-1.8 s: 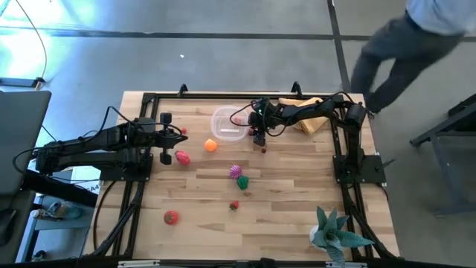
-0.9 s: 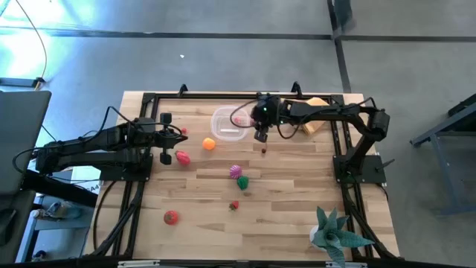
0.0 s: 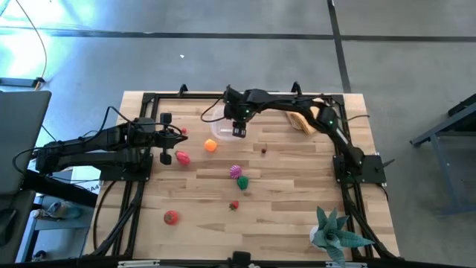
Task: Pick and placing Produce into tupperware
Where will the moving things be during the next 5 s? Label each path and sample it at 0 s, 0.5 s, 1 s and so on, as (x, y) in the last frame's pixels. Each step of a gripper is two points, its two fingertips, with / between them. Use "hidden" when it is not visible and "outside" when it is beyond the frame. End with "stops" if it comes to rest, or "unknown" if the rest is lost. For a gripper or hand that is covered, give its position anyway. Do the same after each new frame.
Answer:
robot's right gripper: (235, 127)/(236, 123) (236, 130)/(237, 125) (236, 131)/(237, 125) (236, 127)/(237, 120) (249, 124)/(251, 117) (264, 139)/(269, 135) (264, 150)/(269, 147) (262, 153)/(267, 150) stops

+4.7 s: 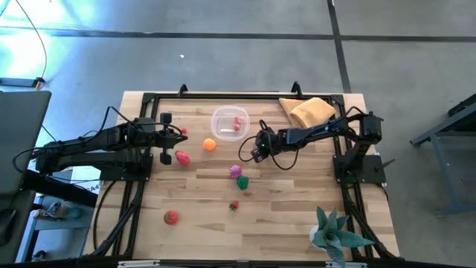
robot's right gripper: (259, 152)/(265, 149) (261, 152)/(265, 150) (262, 152)/(265, 151) (260, 150)/(263, 148) (243, 129)/(245, 126) (235, 112)/(236, 109) (228, 122)/(229, 120) (232, 123)/(232, 121) (232, 124)/(233, 121) (233, 124)/(234, 119) (239, 120)/(240, 114)

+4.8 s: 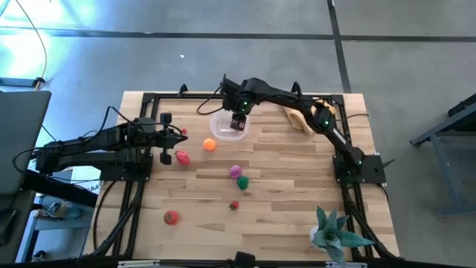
robot's right gripper: (237, 121)/(238, 115) (245, 131)/(248, 125) (250, 169)/(256, 164) (249, 184)/(254, 180) (243, 186)/(252, 179) (239, 186)/(249, 178) (236, 187)/(246, 179) (237, 187)/(246, 180) (239, 186)/(246, 180) (239, 187)/(245, 180) (242, 189)/(247, 181)

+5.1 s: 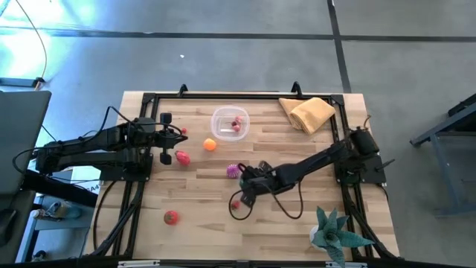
green toy vegetable: (245, 179) (240, 140) (237, 128) (233, 117) hidden hidden hidden hidden hidden (234, 115) (234, 115)
robot's right gripper: (242, 188)/(247, 179) (237, 145)/(243, 136) (229, 107)/(235, 100) (224, 115)/(228, 108) (228, 121)/(232, 114) (231, 123)/(234, 115) (230, 123)/(234, 115) (229, 123)/(233, 113) (235, 123)/(240, 112) (242, 155)/(246, 142) (248, 176)/(251, 164)

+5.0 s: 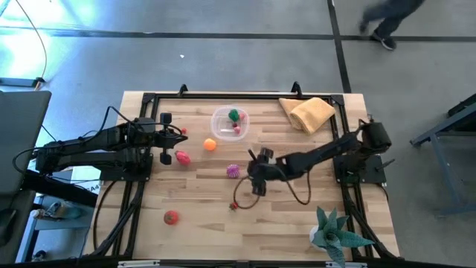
purple striped toy vegetable: (233, 171) (233, 171) (233, 171) (232, 171) (230, 171) (229, 171) (230, 173) (229, 173) (229, 173) (230, 173) (231, 157)
robot's right gripper: (248, 176)/(251, 164) (245, 177)/(246, 165) (240, 176)/(240, 165) (235, 177)/(235, 165) (232, 178)/(232, 166) (231, 179)/(231, 166) (230, 180)/(230, 167) stops

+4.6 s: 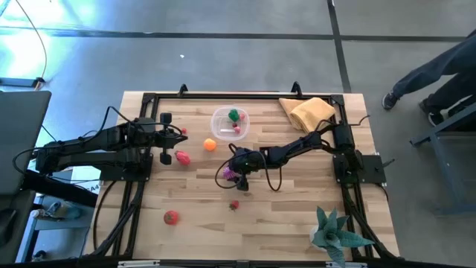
purple striped toy vegetable: (230, 173) (232, 153) (234, 133) (232, 127) stops
robot's right gripper: (228, 180)/(227, 169) (227, 178)/(227, 166) (229, 140)/(232, 127) (228, 116)/(233, 106) (227, 125)/(231, 116) (227, 127)/(232, 118) (229, 129)/(231, 119) (225, 128)/(226, 117) (229, 132)/(231, 121) stops

